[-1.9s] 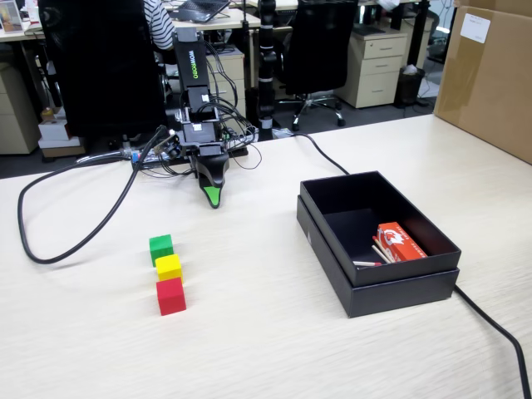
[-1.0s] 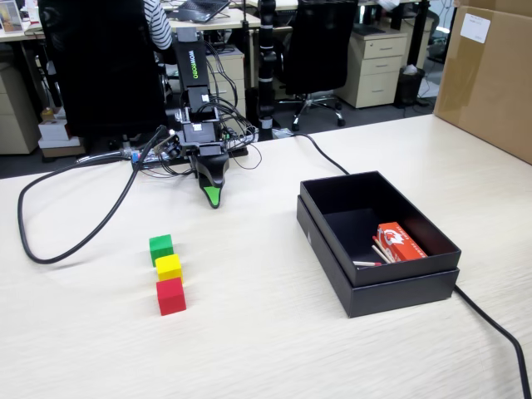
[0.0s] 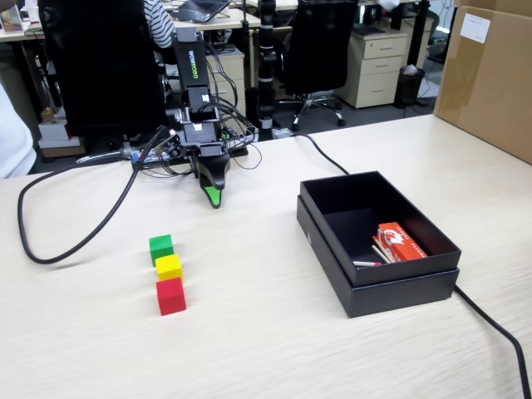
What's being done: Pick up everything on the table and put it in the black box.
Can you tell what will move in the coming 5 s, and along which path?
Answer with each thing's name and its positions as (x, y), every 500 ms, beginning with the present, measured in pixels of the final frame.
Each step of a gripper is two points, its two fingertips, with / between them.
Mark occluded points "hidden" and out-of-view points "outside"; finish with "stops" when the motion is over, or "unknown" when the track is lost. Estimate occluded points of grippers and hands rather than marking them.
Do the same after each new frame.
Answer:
green cube: (162, 251) (162, 251) (162, 251) (162, 251) (162, 251) (162, 251) (162, 251) (165, 250) (168, 234) (169, 209) (279, 191)
black robot gripper: (220, 189)/(215, 207) (201, 202)/(203, 208) (182, 215)/(190, 208) (164, 227)/(179, 210) (152, 235)/(178, 219) (140, 243)/(177, 228) (135, 253)/(178, 240) (143, 258)/(176, 246) (149, 244)/(174, 230) (150, 219)/(170, 205) (277, 201)/(272, 192)

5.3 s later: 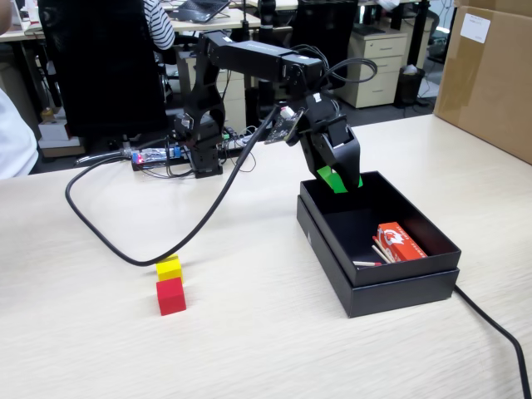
green cube: (345, 180) (339, 196) (342, 209) (345, 221) (347, 226) stops
yellow cube: (169, 270) (169, 270) (172, 269) (175, 269) (176, 268) (176, 268) (176, 268) (176, 268) (178, 269) stops
black robot gripper: (352, 190)/(332, 184) (346, 208)/(329, 201) (281, 211)/(278, 203) (216, 213)/(227, 205) (174, 230)/(197, 219) (151, 247)/(186, 236) (150, 255)/(189, 245) (149, 266)/(188, 255) (151, 275)/(185, 262) stops

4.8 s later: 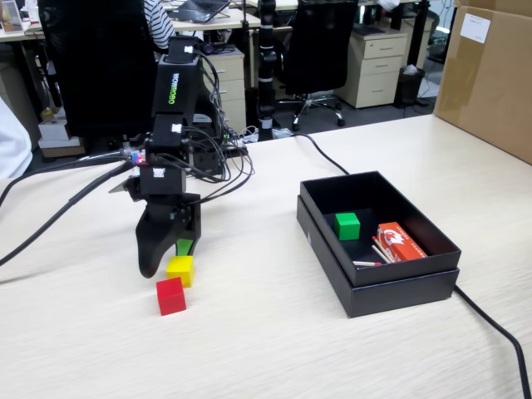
yellow cube: (180, 271) (180, 271) (182, 267) (225, 225) (304, 180) (353, 196) (369, 211) (378, 219) stops
red cube: (171, 297) (171, 297) (171, 297) (171, 297) (171, 297) (171, 297) (171, 297) (171, 297) (171, 297) (171, 297) (216, 249)
black robot gripper: (147, 277)/(182, 262) (165, 276)/(189, 263) (179, 274)/(193, 263) (227, 236)/(227, 227) (316, 185)/(299, 179) (366, 190)/(345, 193) (330, 179)/(313, 188) (239, 189)/(235, 200) (180, 261)/(182, 247) (167, 297)/(172, 277) (215, 256)/(212, 240)

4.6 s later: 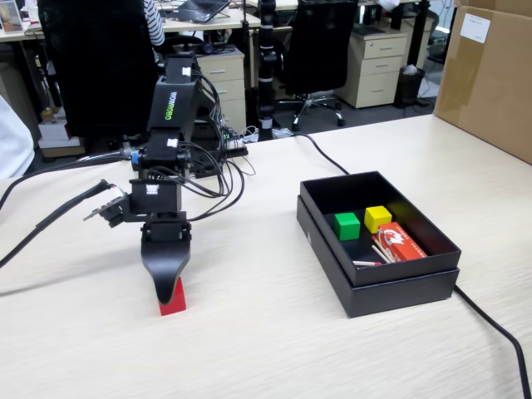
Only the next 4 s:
red cube: (171, 297) (227, 237) (283, 177) (345, 180) (344, 206) stops
black robot gripper: (165, 303)/(170, 283) (227, 244)/(222, 229) (290, 185)/(274, 176) (357, 188)/(338, 180) (352, 199)/(333, 195) (319, 168)/(301, 177) (217, 171)/(218, 184) (219, 176)/(220, 188) (219, 182)/(220, 196)

